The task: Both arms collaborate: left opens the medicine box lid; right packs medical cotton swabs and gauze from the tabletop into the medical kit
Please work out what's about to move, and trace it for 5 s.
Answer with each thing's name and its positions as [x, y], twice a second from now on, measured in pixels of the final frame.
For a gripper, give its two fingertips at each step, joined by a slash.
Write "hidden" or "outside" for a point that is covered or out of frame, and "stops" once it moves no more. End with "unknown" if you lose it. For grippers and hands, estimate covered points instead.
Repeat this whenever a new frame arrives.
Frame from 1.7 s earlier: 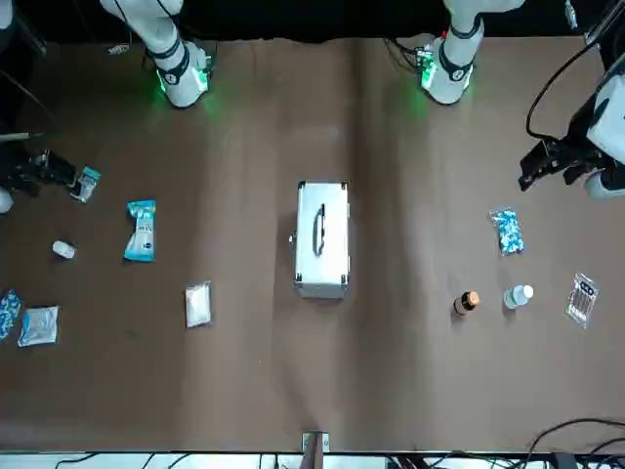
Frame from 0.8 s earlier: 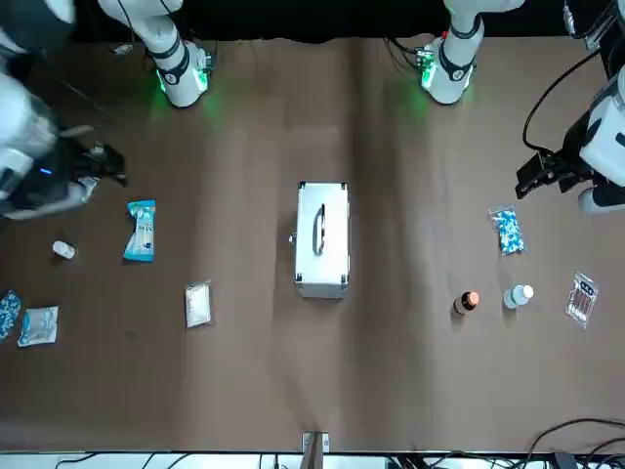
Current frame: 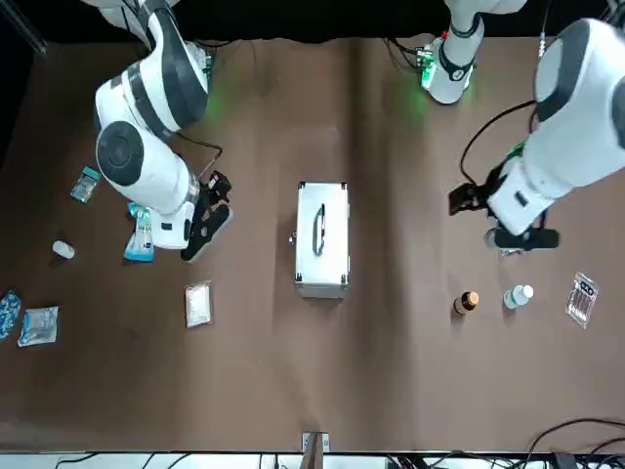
silver medicine box lid: [323, 233] [323, 233] [323, 233] [323, 233] [323, 233] [323, 233] [323, 233] [323, 233] [324, 232] [330, 229] [338, 226]
left gripper: [228, 201]/[228, 184] [241, 202]/[242, 184] [254, 219]/[254, 198] [266, 237]/[265, 213] [280, 247]/[277, 215] [293, 256]/[288, 218] [294, 253]/[291, 221] [295, 248]/[294, 223] [296, 245]/[296, 228] stops
right gripper: [451, 215]/[450, 201] [405, 228]/[402, 213] [360, 225]/[359, 211] [319, 222]/[320, 209] [317, 224]/[323, 215] [316, 226]/[325, 221] [316, 228]/[325, 225] [317, 230]/[324, 228] [319, 230]/[326, 229] [329, 227]/[335, 226] [344, 224]/[349, 223]

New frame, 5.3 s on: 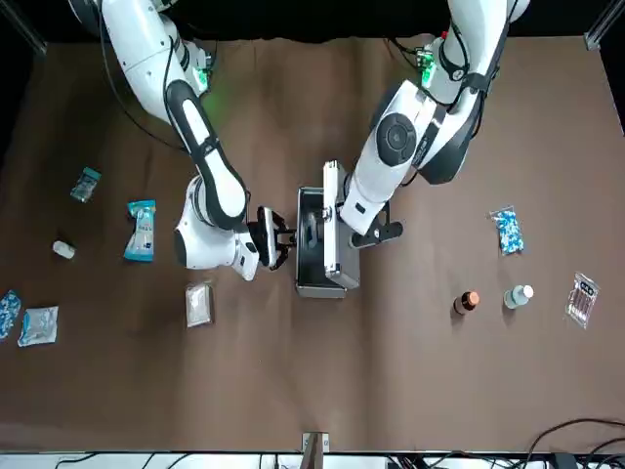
silver medicine box lid: [341, 226] [345, 225] [352, 224] [361, 223] stops
left gripper: [298, 244]/[298, 232] [298, 244]/[298, 232] [298, 244]/[298, 231] [298, 244]/[298, 231] [297, 245]/[296, 226] [280, 262]/[277, 235] [235, 287]/[237, 255] [186, 277]/[197, 231] [152, 242]/[159, 214] [133, 216]/[134, 205] [131, 225]/[131, 216]
right gripper: [351, 224]/[355, 223] [357, 224]/[362, 223] [365, 231]/[369, 226] [373, 238]/[376, 228] [417, 244]/[414, 232] [448, 226]/[446, 210] [486, 213]/[483, 195] [502, 209]/[500, 192] [503, 208]/[501, 191] [501, 209]/[499, 193] [500, 213]/[498, 196]

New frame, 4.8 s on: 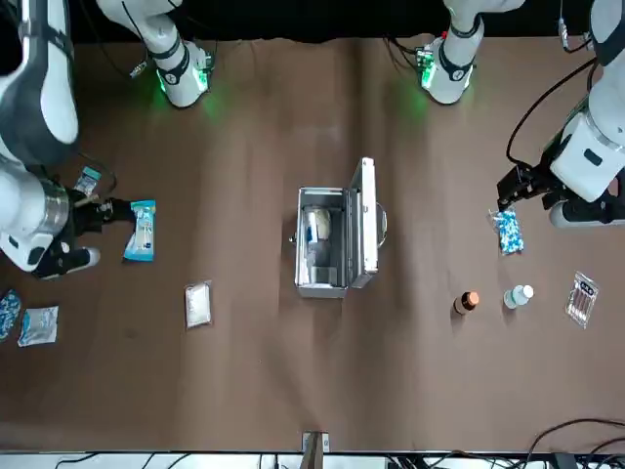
blue cotton swab packet: [141, 231] [141, 231] [141, 231] [141, 231] [141, 231] [141, 231] [141, 231] [147, 237] [180, 227] [250, 227] [303, 234]
left gripper: [134, 219]/[134, 208] [126, 234]/[126, 227] [132, 237]/[132, 231] [140, 237]/[140, 228] [144, 238]/[144, 229] [144, 238]/[144, 230] [144, 237]/[144, 233] [151, 241]/[151, 236] [182, 227]/[182, 222] [253, 222]/[253, 216] [309, 228]/[309, 223]

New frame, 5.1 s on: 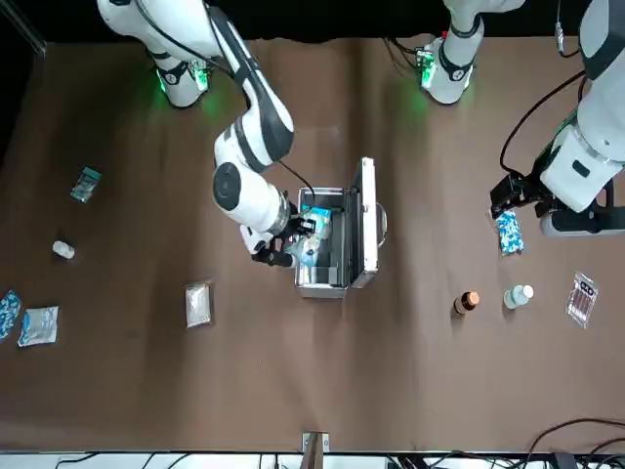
blue cotton swab packet: [310, 235] [320, 254] stops
white gauze packet: [198, 305] [198, 305] [198, 305] [198, 305] [198, 305] [198, 305] [200, 305] [203, 304] [211, 302] [240, 285] [280, 247]
left gripper: [315, 230]/[315, 224] [325, 232]/[325, 222] [272, 266]/[272, 256] [236, 288]/[236, 278] [214, 301]/[214, 291] [210, 305]/[210, 295] [215, 303]/[214, 296] [215, 304]/[215, 299] [224, 304]/[224, 299] [253, 288]/[253, 283] [295, 247]/[294, 242]

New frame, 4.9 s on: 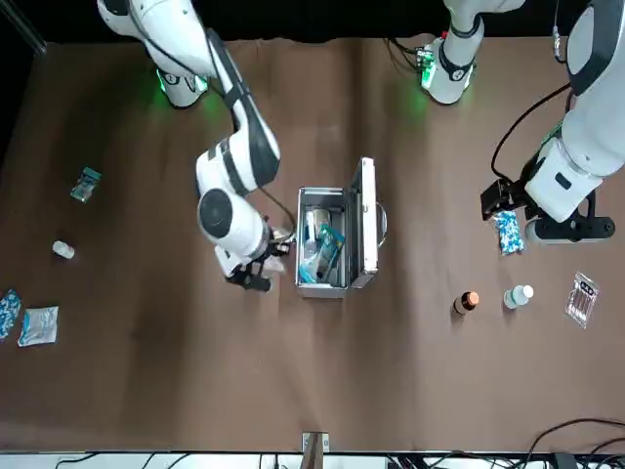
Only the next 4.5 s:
white gauze packet: [275, 250] [311, 228] [323, 250] [329, 258] stops
left gripper: [290, 251]/[289, 246] [324, 223]/[322, 217] [338, 227]/[335, 214] [310, 246]/[306, 235] [197, 262]/[197, 251] [134, 249]/[133, 239] [118, 237]/[117, 226] [106, 227]/[105, 217] [77, 209]/[76, 200] [56, 197]/[56, 188]
right gripper: [485, 220]/[482, 203] [485, 220]/[482, 203] [485, 220]/[482, 203] [483, 220]/[481, 203] [482, 219]/[481, 202] [485, 218]/[483, 201] [492, 213]/[490, 196] [497, 203]/[494, 186] [507, 198]/[504, 182] [514, 199]/[512, 184]

